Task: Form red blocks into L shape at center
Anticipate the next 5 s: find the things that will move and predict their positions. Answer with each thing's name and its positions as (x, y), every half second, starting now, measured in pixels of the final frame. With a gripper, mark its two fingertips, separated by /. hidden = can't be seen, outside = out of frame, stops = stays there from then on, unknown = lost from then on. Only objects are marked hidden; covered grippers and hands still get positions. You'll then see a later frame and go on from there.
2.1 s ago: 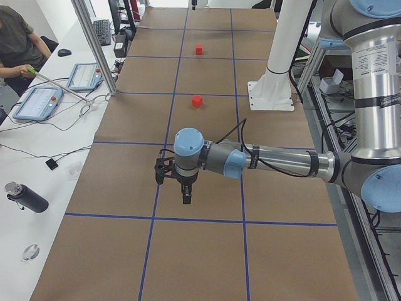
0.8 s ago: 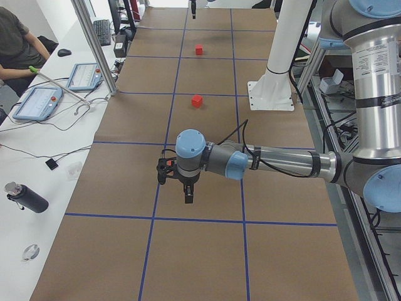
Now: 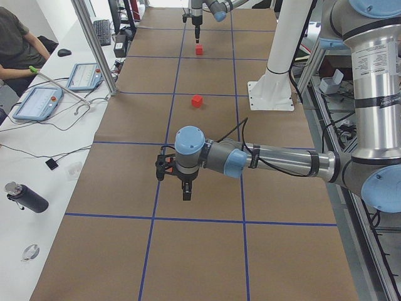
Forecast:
red cube: (199, 50) (199, 50) (197, 49) (196, 49) (195, 55) (197, 69) (198, 78) (200, 84) (201, 89) stops
robot's left gripper: (186, 197)/(186, 176) (185, 196)/(186, 175) (185, 196)/(186, 175) (186, 195)/(186, 174) (185, 193)/(186, 172) (183, 192)/(185, 171) (182, 190)/(184, 169) stops
robot's right gripper: (198, 44)/(198, 39) (199, 49)/(200, 44) (200, 52)/(200, 46) (199, 52)/(199, 49) (195, 56)/(196, 53) (197, 70)/(199, 67) (198, 85)/(200, 81) (205, 92)/(206, 88) stops

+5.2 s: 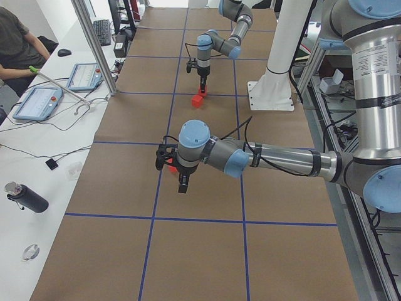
robot's left gripper: (181, 189)/(184, 168) (181, 189)/(184, 168) (181, 189)/(184, 168) (181, 189)/(184, 168) (181, 189)/(184, 168) (181, 188)/(184, 167) (181, 188)/(184, 167) (181, 188)/(184, 167) (181, 187)/(184, 166) (181, 159)/(181, 139) (189, 115)/(184, 98)
robot's right gripper: (203, 94)/(203, 89) (203, 94)/(203, 89) (203, 94)/(204, 90) (203, 95)/(204, 90) (203, 95)/(204, 90) (203, 95)/(204, 90) (203, 95)/(204, 90) (203, 95)/(204, 90) (203, 95)/(203, 87) (194, 80)/(196, 73) (189, 55)/(190, 49)

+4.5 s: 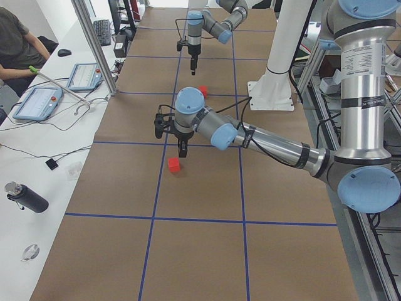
robot's left gripper: (181, 155)/(181, 135) (191, 111)/(185, 95) (205, 94)/(195, 83) (213, 95)/(202, 86) (206, 95)/(196, 87) (203, 97)/(193, 90) (202, 99)/(190, 93) (201, 102)/(190, 96) (201, 103)/(190, 97) (201, 103)/(190, 98) (199, 103)/(193, 100)
robot's right gripper: (193, 77)/(195, 70) (189, 54)/(190, 48) (189, 46)/(189, 41) stops

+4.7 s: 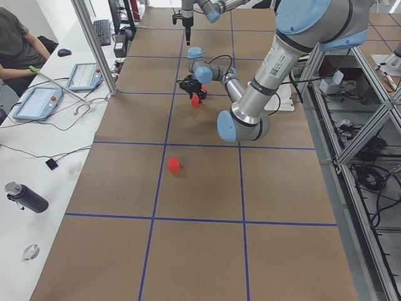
red cube: (196, 101) (192, 97) (187, 94) (189, 92) (190, 91) (192, 91) (193, 92) stops
robot's left gripper: (200, 104)/(192, 100) (198, 101)/(191, 97) (187, 97)/(185, 91) (183, 95)/(184, 89) (187, 92)/(189, 87) (191, 93)/(192, 88) (191, 94)/(192, 89) stops

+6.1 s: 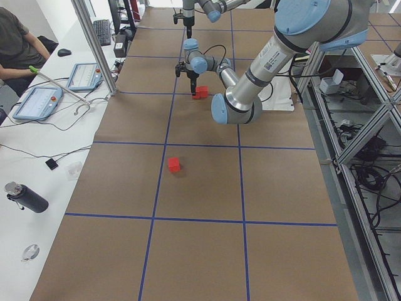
red cube: (174, 165) (174, 165) (174, 165) (174, 165) (174, 165) (174, 165) (174, 165) (174, 164) (175, 154) (179, 141) (191, 115)
robot's left gripper: (194, 96)/(195, 87) (193, 90)/(193, 81) (190, 107)/(191, 96) (176, 146)/(179, 132) (171, 167)/(171, 152) (169, 168)/(166, 153) (166, 173)/(164, 158) (169, 172)/(167, 157) (172, 170)/(170, 160) (175, 146)/(173, 138) (194, 119)/(189, 113)

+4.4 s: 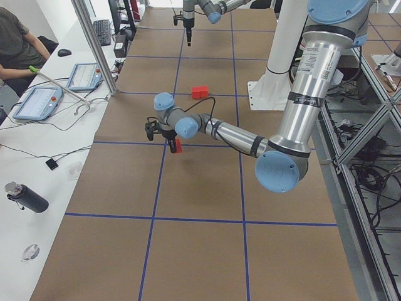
red cube: (176, 146) (190, 119) (192, 110) (193, 103) (194, 97) stops
robot's left gripper: (174, 152)/(172, 144) (191, 123)/(186, 116) (198, 103)/(190, 100) (197, 100)/(189, 99) stops

